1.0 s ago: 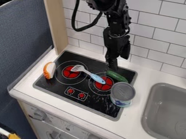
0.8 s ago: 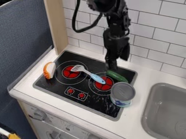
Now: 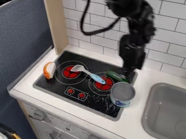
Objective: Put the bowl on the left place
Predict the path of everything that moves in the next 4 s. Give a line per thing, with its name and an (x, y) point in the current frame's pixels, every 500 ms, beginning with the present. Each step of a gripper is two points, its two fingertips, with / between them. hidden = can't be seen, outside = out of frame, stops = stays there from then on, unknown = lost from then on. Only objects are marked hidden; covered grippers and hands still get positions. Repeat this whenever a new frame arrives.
blue tin can with grey lid: (122, 95) (122, 95) (122, 95) (117, 95) (107, 91) (95, 87) (84, 82) (73, 77) (66, 73)
black robot gripper: (125, 79)/(128, 77) (137, 100)/(139, 97) (134, 107)/(136, 104) (126, 109)/(128, 105) (116, 104)/(118, 101) (105, 98)/(107, 95) (93, 92)/(95, 89) (82, 82)/(85, 79) (77, 76)/(79, 73)

